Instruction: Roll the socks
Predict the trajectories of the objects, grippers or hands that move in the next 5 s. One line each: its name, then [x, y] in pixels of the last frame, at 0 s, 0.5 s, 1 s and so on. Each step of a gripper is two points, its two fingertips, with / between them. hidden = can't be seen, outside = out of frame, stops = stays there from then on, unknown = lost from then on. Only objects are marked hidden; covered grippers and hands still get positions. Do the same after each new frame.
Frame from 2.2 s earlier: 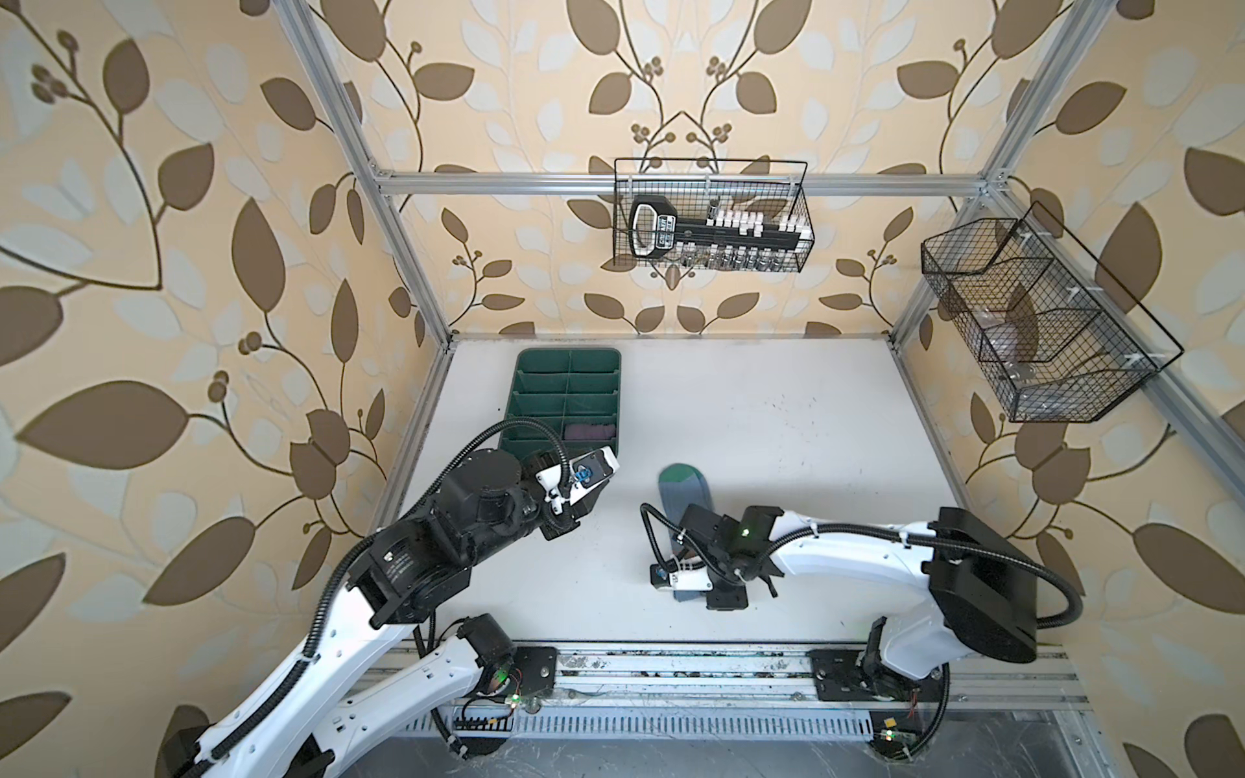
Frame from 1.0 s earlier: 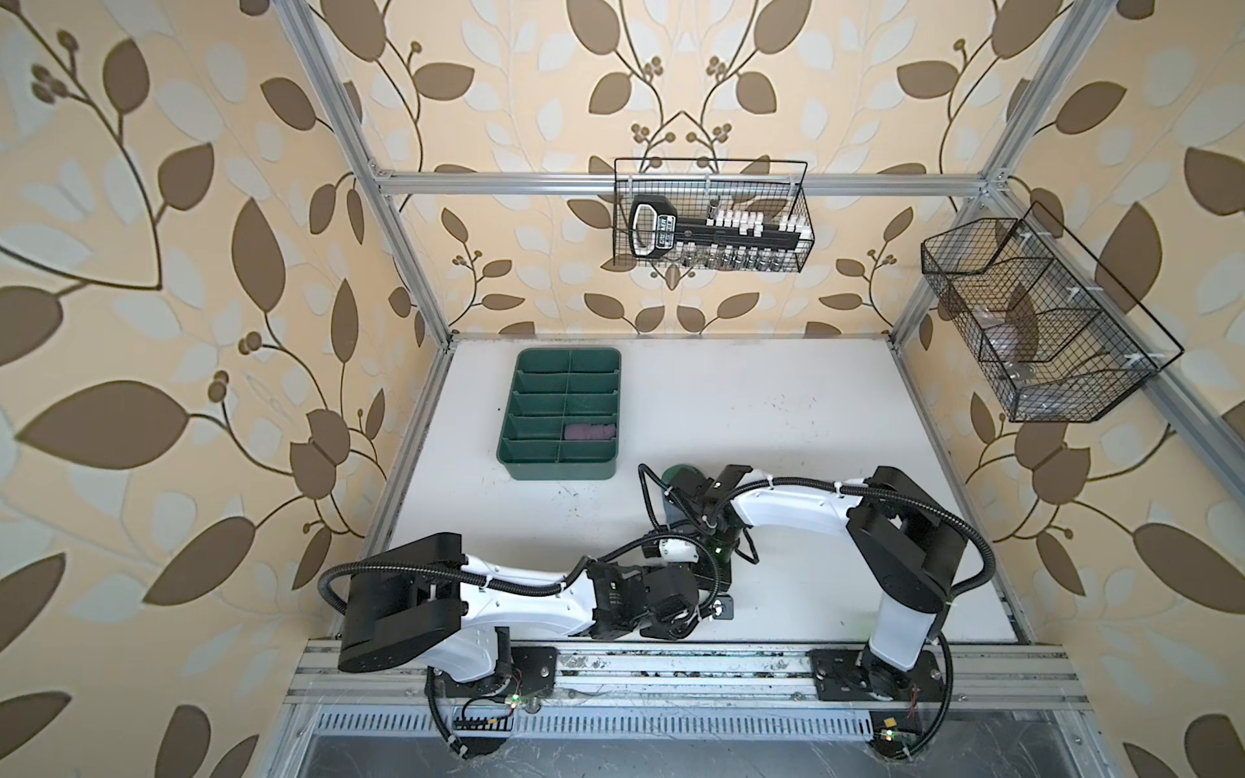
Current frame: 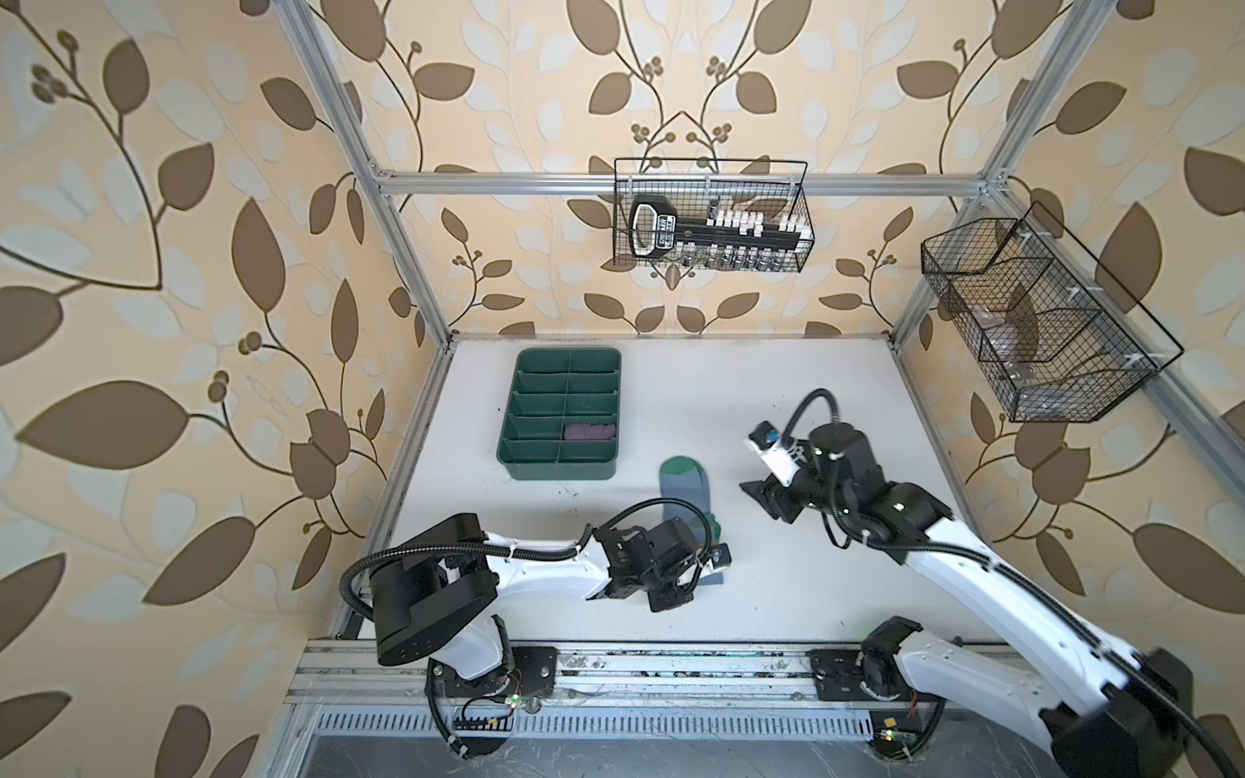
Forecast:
robot's left gripper: [686, 577]/[687, 579] [697, 569]/[698, 570] [696, 572]/[697, 572] [689, 557]/[691, 561] [588, 429]/[619, 459] [619, 483]/[639, 533] [677, 574]/[682, 620] [682, 579]/[687, 594] [692, 582]/[693, 585] stops
robot's right gripper: [741, 487]/[762, 462] [751, 559]/[759, 526] [709, 581]/[705, 556] [702, 570]/[702, 567] [705, 598]/[705, 596] [703, 594]/[704, 592] [700, 586]/[700, 584] [700, 582]/[700, 580] [718, 531]/[725, 507] [764, 483]/[789, 453] [726, 596]/[720, 562]

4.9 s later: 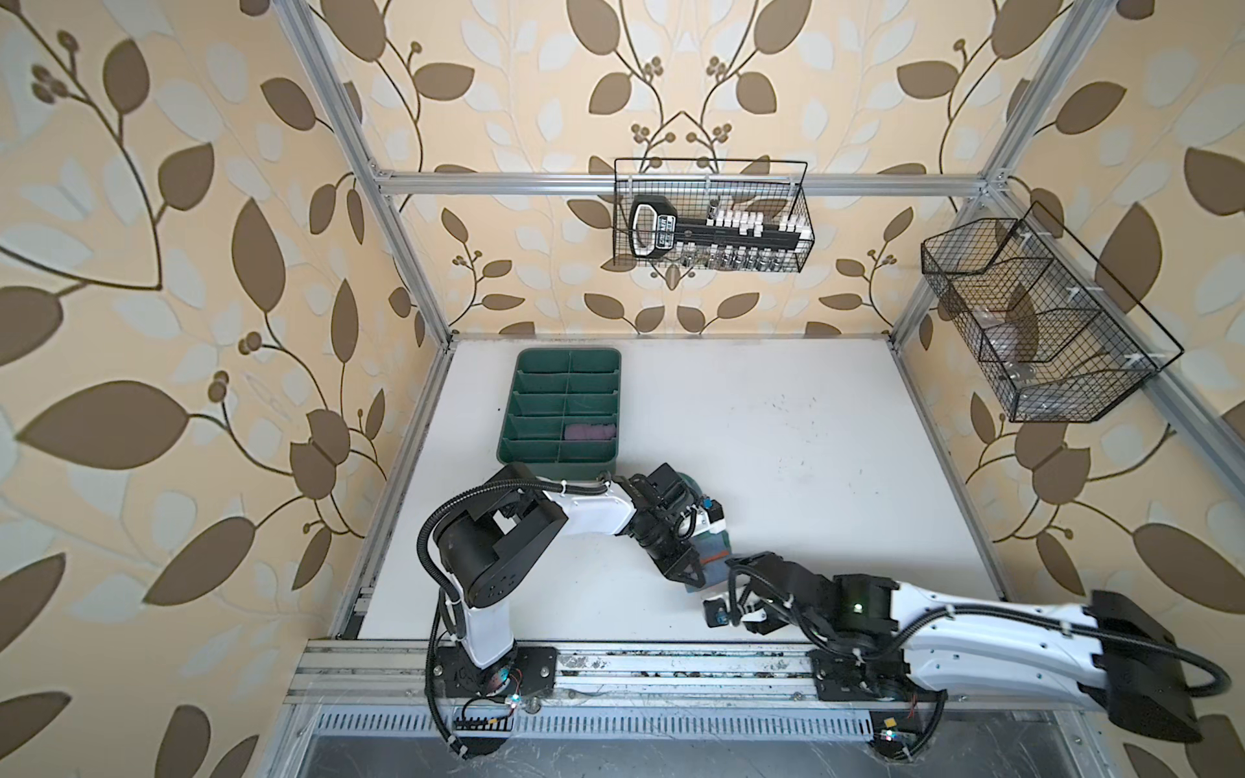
robot's left gripper: [700, 583]/[701, 585] [687, 571]/[695, 582] [592, 442]/[627, 479] [635, 519]/[640, 571] [674, 575]/[677, 617] [681, 584]/[684, 602] [689, 588]/[689, 590] [705, 579]/[706, 581] [706, 577]/[707, 578] [705, 577]/[706, 578] [682, 559]/[690, 572]
robot's right gripper: [734, 598]/[729, 562] [706, 577]/[705, 574] [709, 595]/[709, 592] [690, 597]/[690, 591] [689, 595]/[690, 589] [690, 593]/[690, 587] [703, 534]/[709, 510] [785, 491]/[801, 467] [742, 588]/[740, 562] [718, 581]/[717, 564] [717, 578]/[716, 575]

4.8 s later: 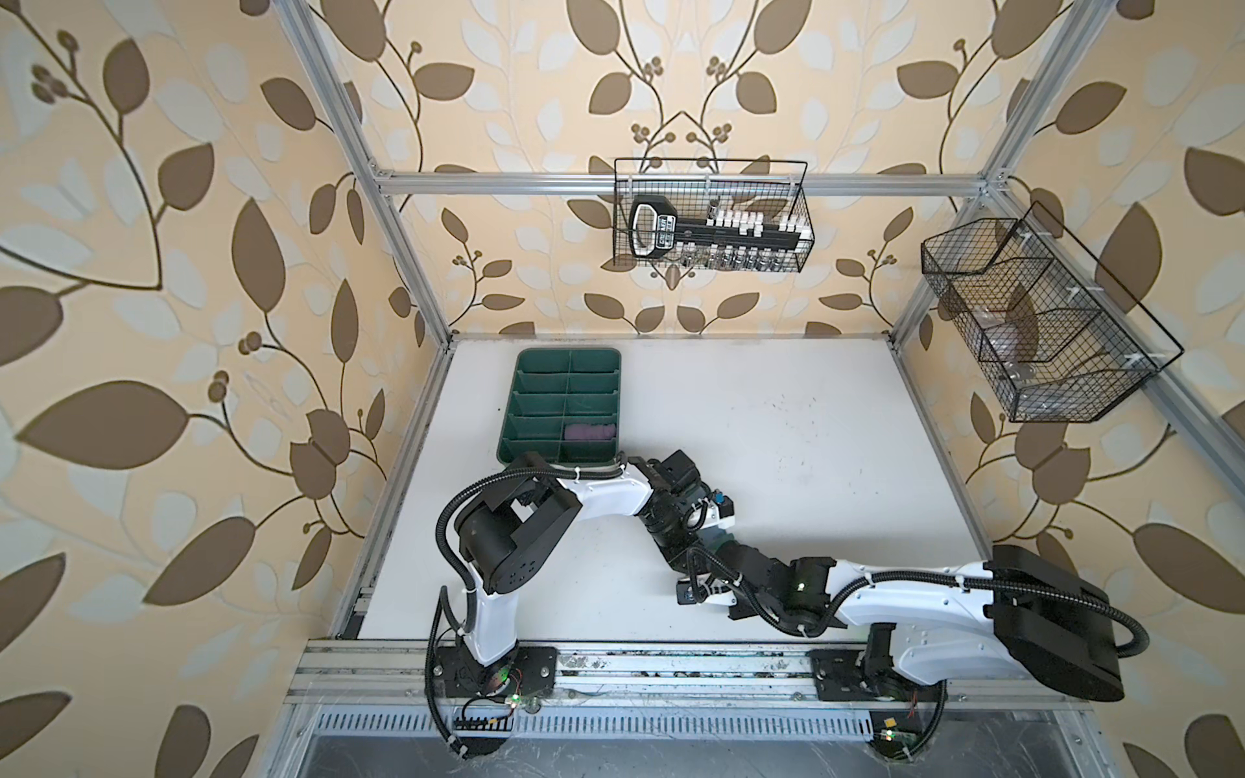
robot's left gripper: [701, 574]/[704, 579] [645, 513]/[658, 525] [668, 481]/[682, 492] [692, 470]/[704, 479] [684, 448]/[698, 459] [624, 393]/[647, 425] [673, 557]/[678, 593] [695, 580]/[699, 603] [706, 585]/[706, 586] [704, 585]/[705, 586] [693, 561]/[694, 562]
robot's right gripper: [716, 575]/[716, 573] [717, 580]/[717, 577] [717, 581]/[716, 578] [719, 592]/[718, 589] [717, 597]/[717, 594] [710, 598]/[710, 595] [705, 588]/[706, 585] [706, 586]/[706, 584] [714, 585]/[715, 573] [726, 537]/[735, 507] [781, 469]/[805, 449]

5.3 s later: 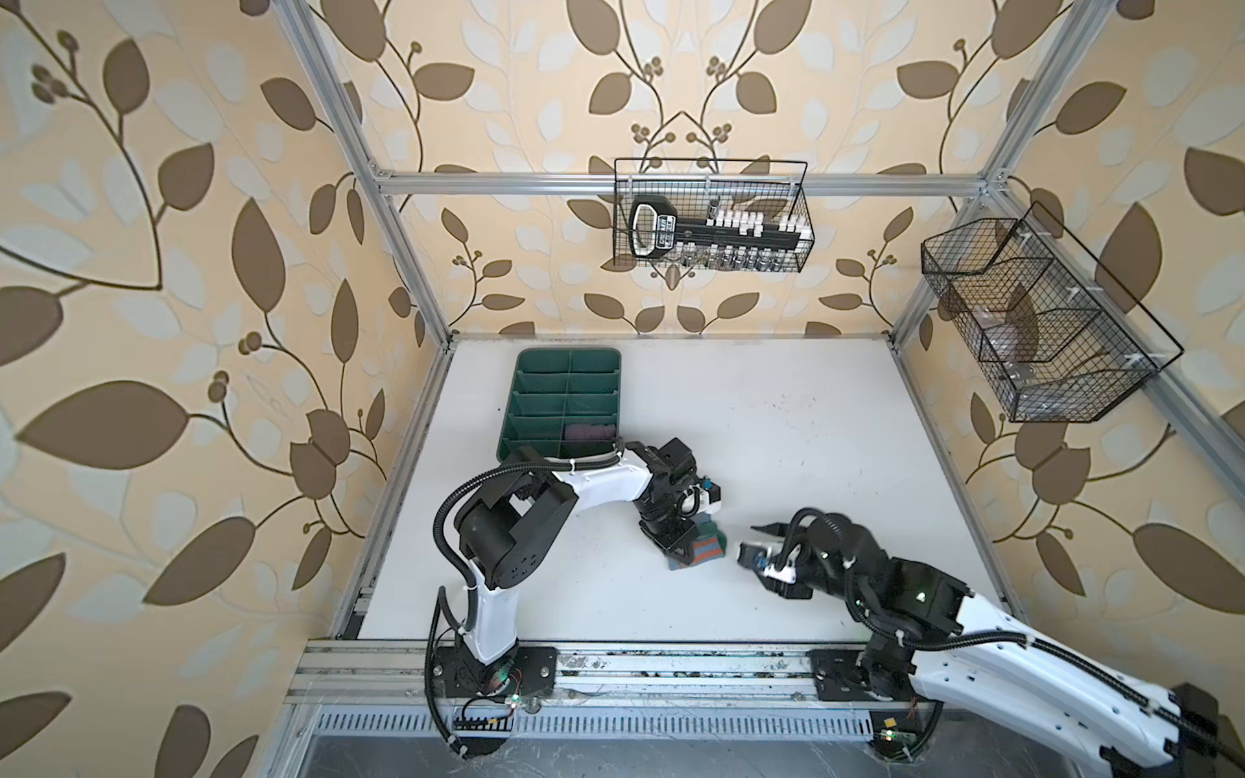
robot's left gripper: [689, 562]/[689, 563] [686, 564]/[687, 565] [684, 563]/[685, 563] [658, 510]/[669, 522] [596, 481]/[616, 508] [641, 553]/[646, 587] [677, 559]/[682, 588] [684, 568]/[684, 571] stops
robot's right gripper: [748, 562]/[753, 530] [706, 579]/[700, 553] [696, 557]/[696, 553] [706, 565]/[705, 564] [706, 581]/[706, 580] [702, 570]/[702, 569] [700, 567]/[701, 566] [701, 561]/[702, 560] [759, 469]/[775, 453] [742, 541]/[748, 513] [706, 567]/[701, 539]

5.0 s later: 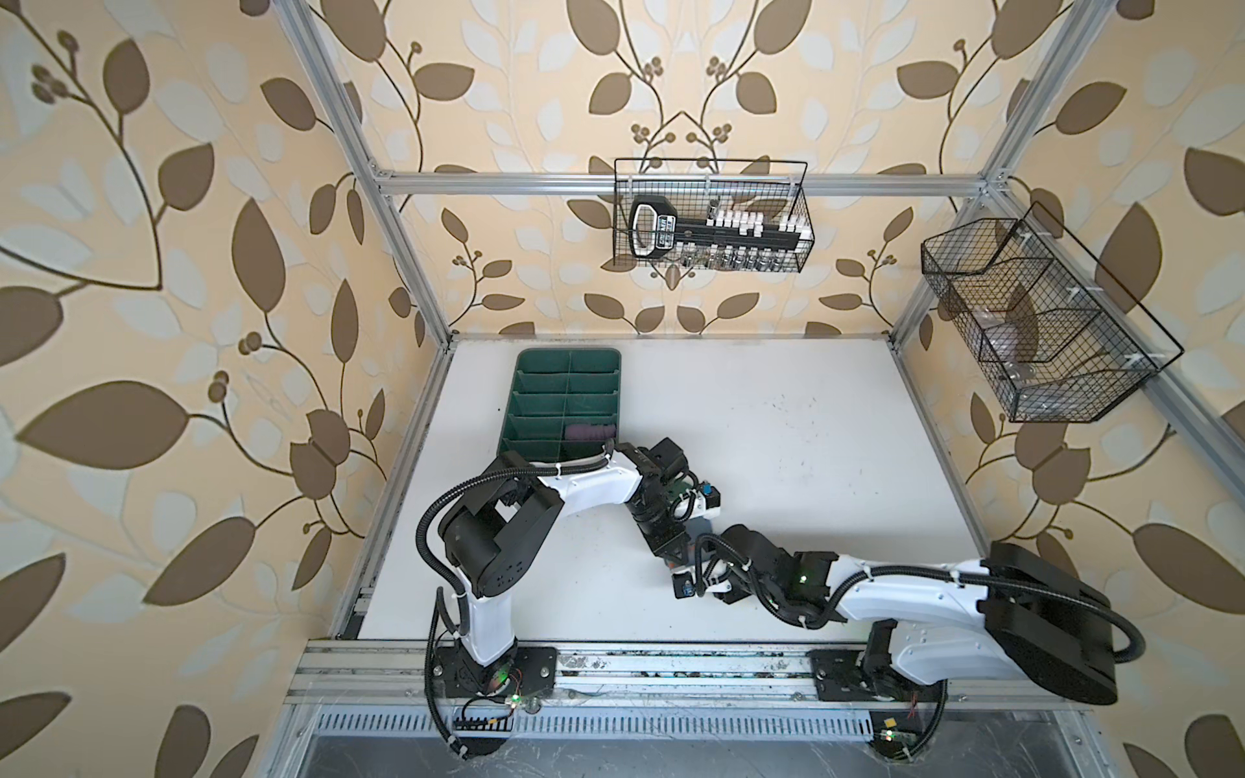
robot's left gripper: [683, 561]/[684, 562] [676, 538]/[681, 547] [613, 450]/[630, 478] [675, 525]/[678, 566] [690, 559]/[695, 597] [694, 556]/[699, 584] [708, 566]/[708, 568] [696, 545]/[696, 546] stops
robot's right gripper: [706, 567]/[701, 539] [711, 557]/[710, 553] [712, 578]/[712, 574] [708, 570]/[709, 566] [708, 569]/[710, 565] [709, 569]/[710, 564] [719, 563]/[722, 550] [774, 479]/[790, 462] [751, 554]/[754, 522] [712, 546]/[708, 518] [709, 536]/[708, 532]

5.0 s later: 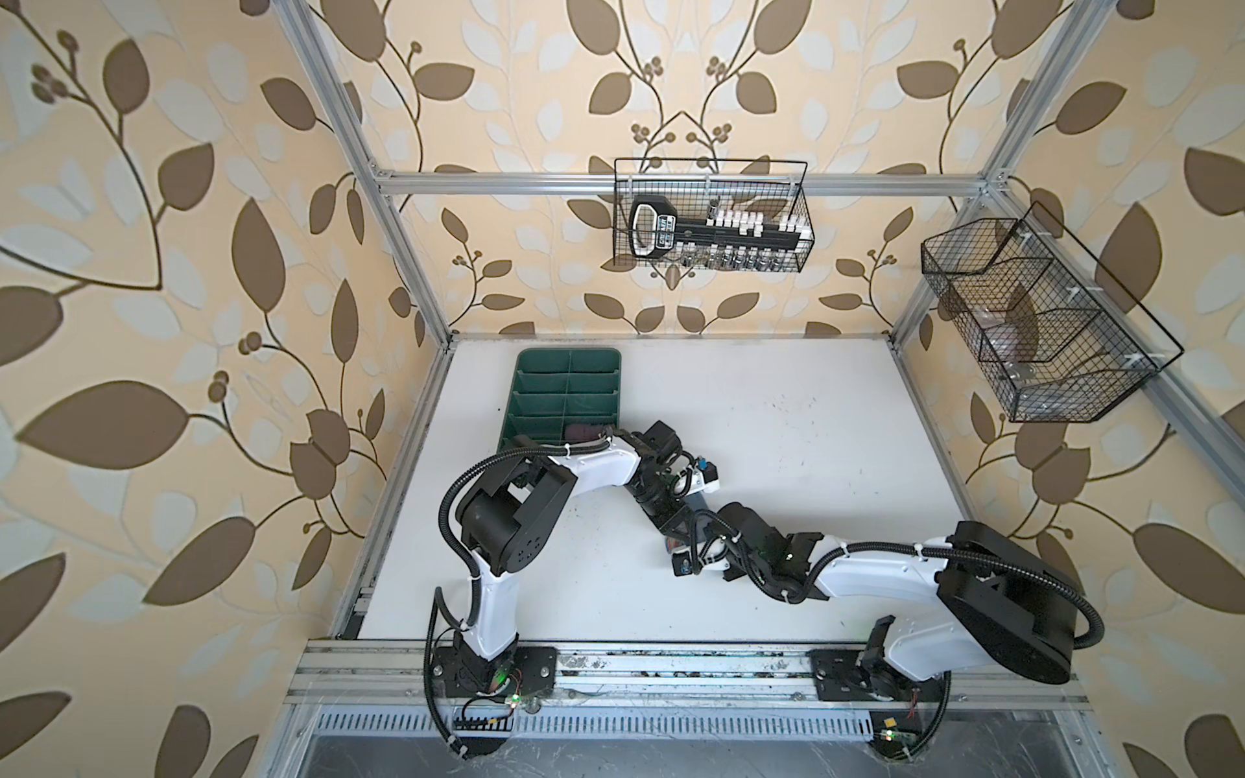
blue-grey socks with green toes: [696, 525] [708, 533] [712, 547] [710, 548] [710, 547] [710, 547] [706, 542] [702, 535] [702, 535] [701, 535] [704, 550]
robot's left gripper: [693, 540]/[693, 541] [669, 512]/[677, 523] [612, 459]/[635, 490] [668, 558]/[670, 598] [692, 547]/[693, 579] [693, 556]/[694, 565] [690, 553]/[693, 559] [688, 544]/[692, 547] [688, 543]/[692, 547] [685, 534]/[693, 540] [630, 441]/[655, 462]
robot's right gripper: [709, 536]/[708, 532] [732, 559]/[731, 554] [720, 564]/[720, 560] [721, 563]/[722, 560] [720, 564]/[721, 560] [723, 556]/[725, 546] [782, 448]/[797, 437] [730, 553]/[730, 525] [714, 550]/[708, 524] [709, 536]/[707, 526] [721, 567]/[719, 559]

